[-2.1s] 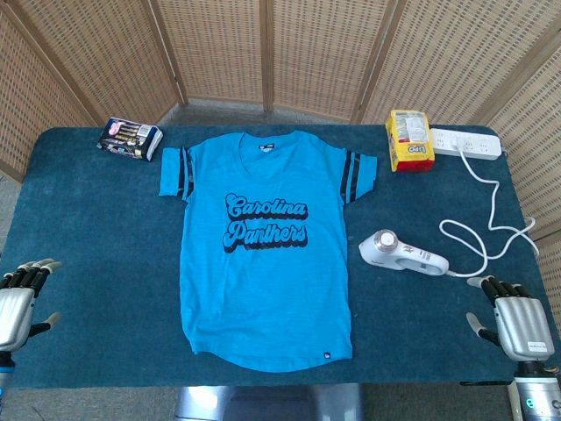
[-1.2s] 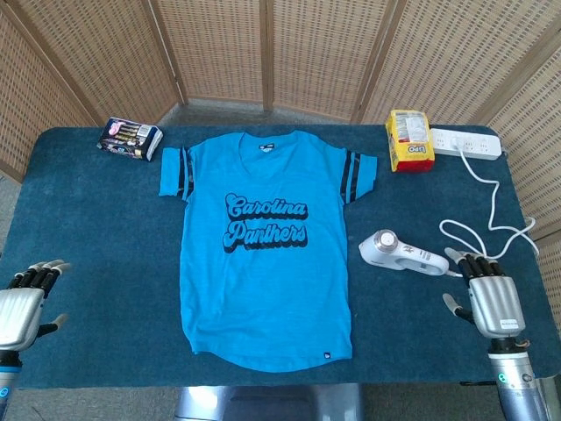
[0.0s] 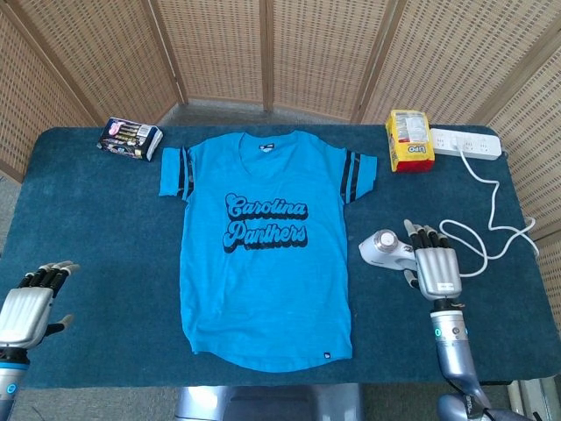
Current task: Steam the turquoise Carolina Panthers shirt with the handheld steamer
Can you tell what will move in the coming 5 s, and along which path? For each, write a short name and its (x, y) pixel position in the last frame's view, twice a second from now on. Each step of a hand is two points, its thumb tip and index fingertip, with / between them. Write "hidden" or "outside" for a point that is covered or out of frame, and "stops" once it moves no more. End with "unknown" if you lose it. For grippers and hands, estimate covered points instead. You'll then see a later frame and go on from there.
left robot hand: (72, 316)/(79, 267) (74, 316)/(80, 267) (76, 317)/(83, 267) (76, 317)/(83, 268) (77, 318)/(85, 269) (78, 318)/(86, 269) (112, 326)/(122, 277) (164, 343)/(179, 297) (193, 353)/(213, 312) (194, 346)/(213, 313) (191, 338)/(209, 312)
right robot hand: (405, 270)/(405, 220) (409, 264)/(406, 213) (416, 263)/(412, 217) (420, 262)/(415, 223) (420, 261)/(416, 230) (409, 261)/(408, 233) (407, 261)/(408, 233) (407, 262)/(408, 234) (408, 263)/(409, 234) (409, 263)/(410, 235) (404, 263)/(405, 235)

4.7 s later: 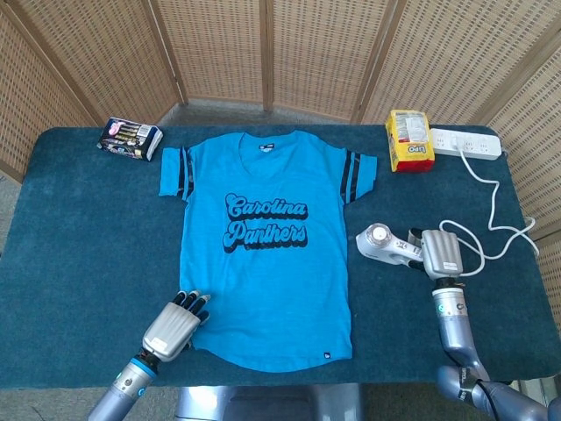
white handheld steamer: (399, 249) (390, 249) (367, 261) (344, 273) (316, 278) (295, 289) (311, 274) (322, 260) (315, 249) (309, 251) (311, 266)
left robot hand: (192, 342)/(209, 314) (191, 335)/(209, 311) (191, 332)/(208, 309) (190, 328)/(207, 306) (190, 328)/(208, 306) (189, 329)/(206, 307) (188, 331)/(205, 310) stops
right robot hand: (409, 263)/(410, 235) (401, 263)/(401, 235) (378, 273)/(376, 244) (355, 284)/(350, 254) (328, 291)/(321, 263) (309, 303)/(298, 275) (323, 288)/(315, 261) (333, 273)/(326, 246) (324, 263)/(317, 236) (319, 264)/(311, 238) (322, 279)/(313, 252)

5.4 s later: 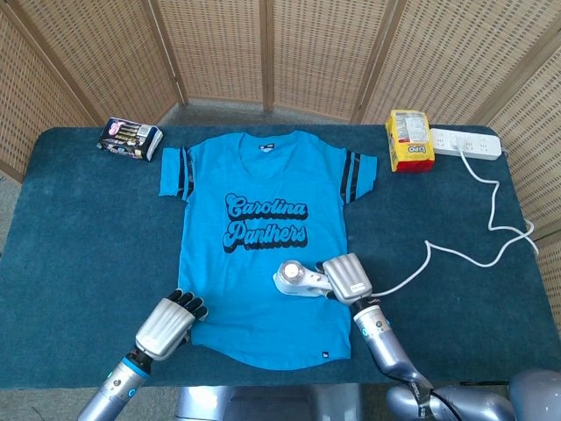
white handheld steamer: (314, 282) (310, 275) (310, 259) (314, 248) (312, 255) (311, 275) (308, 287) (292, 291) (302, 282) (315, 269) (309, 270)
right robot hand: (327, 296)/(316, 268) (322, 287)/(312, 260) (323, 268)/(314, 241) (325, 258)/(317, 231) (323, 265)/(315, 238) (323, 285)/(313, 258) (321, 297)/(311, 269) (305, 301)/(294, 274) (314, 291)/(302, 264) (326, 279)/(316, 252) (322, 280)/(311, 253)

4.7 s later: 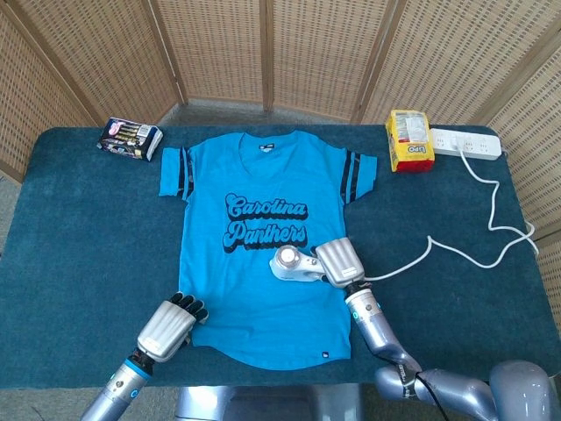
white handheld steamer: (310, 268) (309, 272) (340, 261) (375, 242) (409, 237) (411, 243) (412, 245) (415, 250) stops
left robot hand: (190, 338)/(207, 318) (190, 338)/(207, 318) (191, 339)/(208, 318) (189, 339)/(206, 318) (188, 339)/(206, 318) (189, 339)/(206, 320) (191, 341)/(208, 322) (191, 341)/(208, 322) (188, 345)/(205, 325) (179, 356)/(201, 320) (150, 348)/(167, 302)
right robot hand: (322, 278)/(311, 251) (322, 282)/(311, 255) (350, 267)/(342, 239) (384, 250)/(381, 219) (416, 246)/(418, 215) (422, 252)/(422, 222) (424, 256)/(420, 222) (428, 261)/(425, 209) (427, 266)/(433, 213) (426, 267)/(434, 216) (430, 269)/(441, 218)

